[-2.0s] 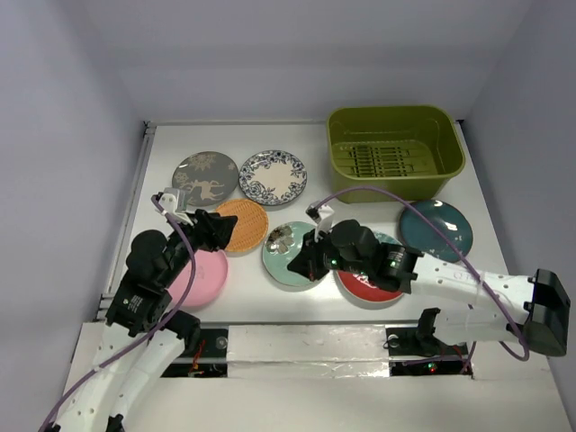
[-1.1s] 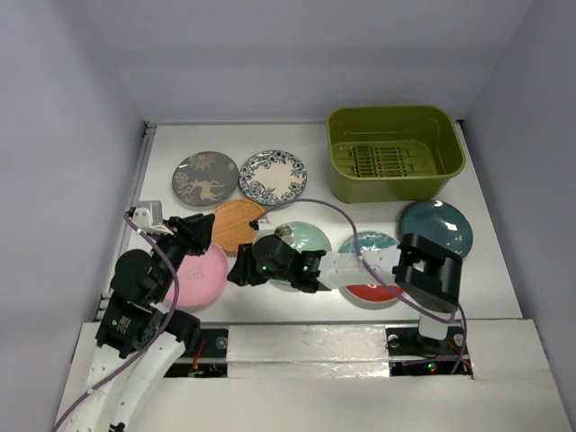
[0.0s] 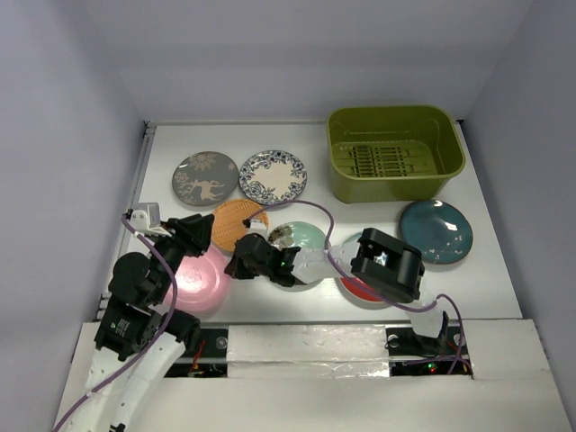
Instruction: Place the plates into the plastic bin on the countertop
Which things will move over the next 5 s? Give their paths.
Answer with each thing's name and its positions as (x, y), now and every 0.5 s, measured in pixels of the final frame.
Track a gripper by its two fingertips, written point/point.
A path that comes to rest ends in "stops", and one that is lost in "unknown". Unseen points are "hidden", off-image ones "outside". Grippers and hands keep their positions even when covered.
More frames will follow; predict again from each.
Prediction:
pink plate: (198, 278) (265, 166) (396, 115) (376, 151) (378, 160) stops
mint green flower plate: (297, 254) (297, 254) (297, 254) (297, 254) (297, 254) (297, 254) (297, 254) (292, 258) (287, 263) (287, 264) (311, 207)
robot's right gripper: (227, 268)/(227, 268) (301, 175)/(301, 175) (429, 129)/(429, 129) (411, 152)/(411, 152) (405, 147)/(420, 151) (324, 198)/(324, 198) (321, 233)/(331, 231) (312, 244)/(318, 243) (303, 254)/(310, 253) (306, 254)/(306, 254) (317, 205)/(317, 205)

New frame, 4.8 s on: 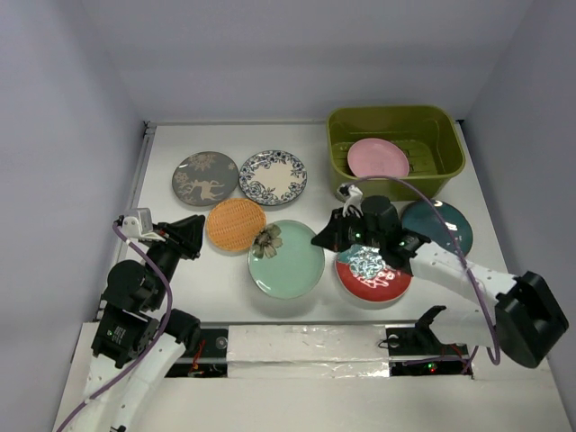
mint green flower plate: (286, 259) (348, 130) (367, 146) (382, 158) stops
orange woven plate: (236, 224) (236, 224) (236, 224) (236, 224) (236, 224) (236, 224) (235, 224) (245, 214) (313, 164) (390, 124) (391, 151)
robot's left gripper: (198, 214)/(203, 214) (197, 215)/(202, 215) (196, 215)/(202, 215) (195, 216)/(200, 216) (194, 216)/(200, 216) (195, 216)/(197, 216) (193, 216)/(200, 216) (190, 216)/(199, 216) (213, 212)/(218, 212) (284, 234)/(290, 234) (309, 248)/(326, 250)
robot's right gripper: (311, 240)/(311, 240) (381, 132)/(381, 132) (415, 137)/(415, 137) (410, 159)/(410, 159) (414, 145)/(431, 156) (295, 186)/(295, 186) (262, 224)/(273, 228) (264, 227)/(264, 227) (363, 140)/(363, 140) (404, 140)/(404, 140) (397, 145)/(416, 158)

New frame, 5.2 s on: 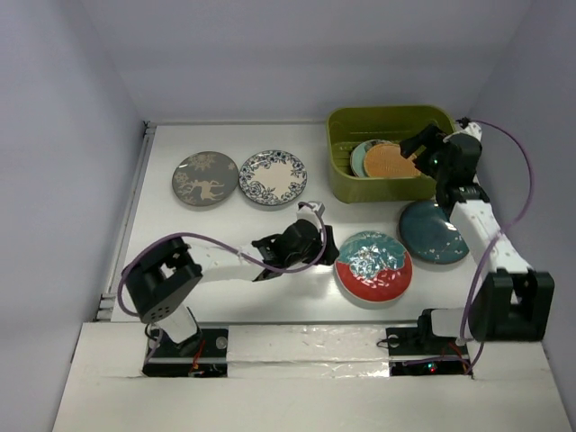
red and teal plate: (373, 266) (373, 266) (358, 270) (314, 254) (313, 245) (325, 223) (377, 117) (385, 130) (380, 148) stops
robot's left gripper: (321, 249)/(338, 252) (340, 256)/(351, 258) (327, 256)/(330, 256) (282, 241)/(284, 240) (281, 233)/(283, 232) (276, 226)/(283, 225) (255, 231)/(265, 231) (258, 242)/(268, 242) (277, 258)/(288, 260) (305, 252)/(318, 255) (359, 234)/(371, 236)
robot's right gripper: (403, 142)/(421, 155) (391, 176)/(404, 184) (391, 197)/(391, 197) (354, 231)/(369, 235) (339, 242)/(350, 241) (342, 233)/(342, 233) (403, 124)/(404, 124) (406, 143)/(406, 143) (405, 146)/(411, 151) (411, 141)/(431, 157) (444, 163)/(444, 163)

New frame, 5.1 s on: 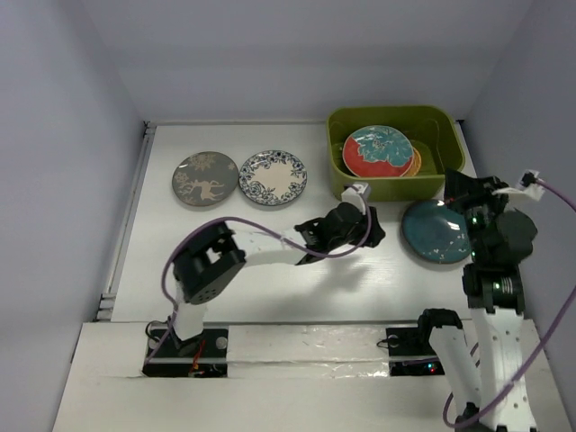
dark teal plate: (438, 231) (438, 231) (443, 232) (381, 264) (328, 239) (315, 226) (315, 227) (320, 229) (340, 190) (382, 144) (386, 154)
robot's left gripper: (372, 231)/(384, 233) (400, 238)/(414, 238) (414, 234)/(416, 233) (353, 258)/(355, 257) (290, 231)/(291, 230) (280, 224)/(281, 223) (278, 228)/(279, 228) (284, 230)/(286, 229) (264, 206)/(272, 204) (235, 208)/(246, 202) (224, 213)/(235, 206)
robot's right gripper: (447, 167)/(448, 167) (429, 190)/(433, 191) (417, 203)/(420, 202) (403, 207)/(420, 206) (381, 226)/(396, 230) (359, 229)/(371, 229) (356, 226)/(367, 223) (351, 219)/(351, 219) (372, 163)/(372, 163) (414, 146)/(414, 146) (414, 138)/(426, 156)

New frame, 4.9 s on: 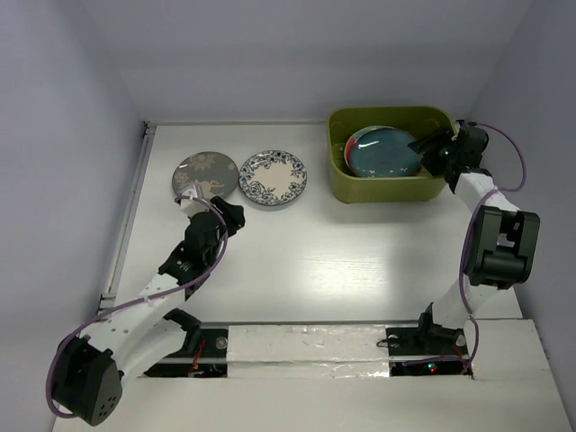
gray reindeer plate: (205, 178) (205, 178) (205, 178) (206, 173) (206, 193) (225, 183) (246, 192) (273, 195) (359, 153) (379, 152) (386, 163)
robot's left gripper: (227, 213)/(239, 206) (203, 213)/(215, 198) (197, 222)/(203, 205) (201, 199)/(201, 196) (196, 215)/(196, 213) (207, 213)/(208, 212) (231, 223)/(231, 221) (234, 216)/(238, 210) (236, 206)/(248, 197) (236, 200)/(250, 190) (245, 198)/(256, 190)
robot's right gripper: (410, 144)/(420, 158) (423, 126)/(424, 127) (358, 181)/(358, 181) (359, 179)/(360, 180) (325, 195)/(338, 195) (283, 202)/(302, 201) (277, 192)/(297, 195) (297, 180)/(297, 180) (394, 139)/(394, 139) (397, 143)/(407, 154) (408, 150)/(423, 168)

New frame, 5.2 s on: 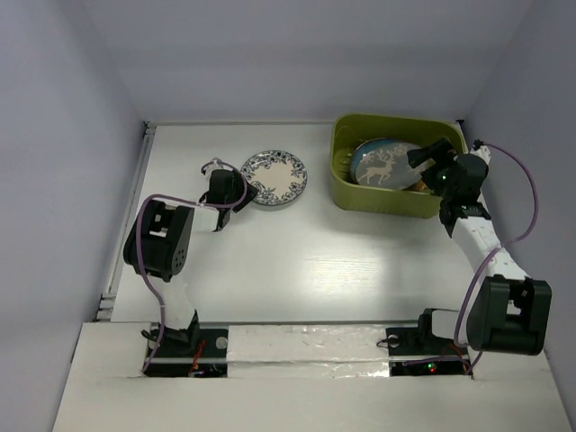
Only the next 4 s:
blue and white floral plate: (274, 177) (274, 180) (272, 184) (271, 182) (283, 190) (312, 183) (393, 144) (389, 163) (382, 162)
robot's left gripper: (248, 196)/(256, 189) (253, 191)/(254, 189) (243, 193)/(245, 191) (237, 191)/(239, 190) (245, 199)/(247, 198) (235, 205)/(243, 203) (237, 218)/(247, 219) (242, 224)/(254, 225) (240, 222)/(258, 224)
robot's right gripper: (409, 151)/(425, 170) (416, 137)/(438, 154) (392, 147)/(396, 148) (305, 200)/(324, 201) (308, 192)/(319, 193) (342, 171)/(343, 172) (424, 148)/(425, 148) (415, 154)/(430, 171) (439, 132)/(455, 149)

